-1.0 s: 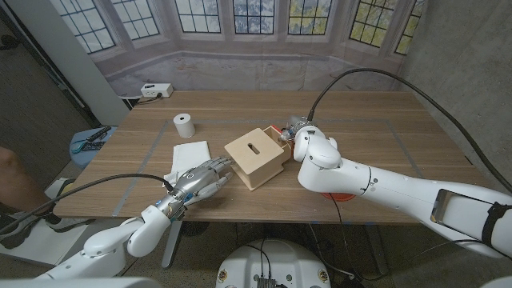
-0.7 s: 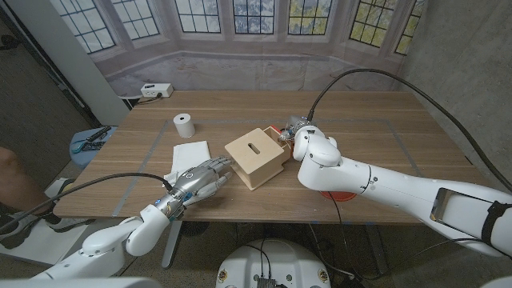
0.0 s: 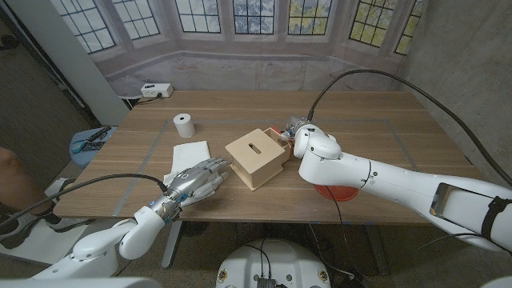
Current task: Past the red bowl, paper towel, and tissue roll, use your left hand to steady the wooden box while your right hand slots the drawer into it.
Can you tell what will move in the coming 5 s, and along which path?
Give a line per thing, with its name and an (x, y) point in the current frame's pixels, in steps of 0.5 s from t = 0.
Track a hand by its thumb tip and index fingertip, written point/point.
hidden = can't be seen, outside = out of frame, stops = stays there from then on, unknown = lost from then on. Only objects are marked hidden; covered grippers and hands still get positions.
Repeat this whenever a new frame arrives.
right robot hand: (279, 139)/(282, 132) (279, 138)/(282, 132) (277, 134)/(282, 130) (278, 125)/(282, 131) (279, 120)/(282, 130) (279, 119)/(282, 130) (278, 120)/(282, 130) (276, 122)/(281, 130) (274, 124)/(279, 131) (269, 125)/(275, 133) (265, 126)/(271, 134)

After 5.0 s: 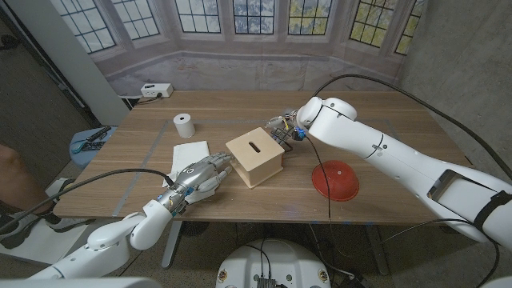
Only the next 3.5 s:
left robot hand: (231, 168)/(233, 158) (231, 168)/(233, 157) (230, 167)/(232, 156) (230, 165)/(232, 155) (230, 165)/(232, 155) (226, 166)/(226, 154) (221, 163)/(222, 152) (217, 160)/(219, 148)
right robot hand: (265, 126)/(271, 134) (263, 127)/(269, 134) (262, 127)/(268, 134) (263, 127)/(269, 134) (265, 126)/(270, 134) (270, 120)/(272, 131) (270, 117)/(273, 128) (271, 114)/(273, 124)

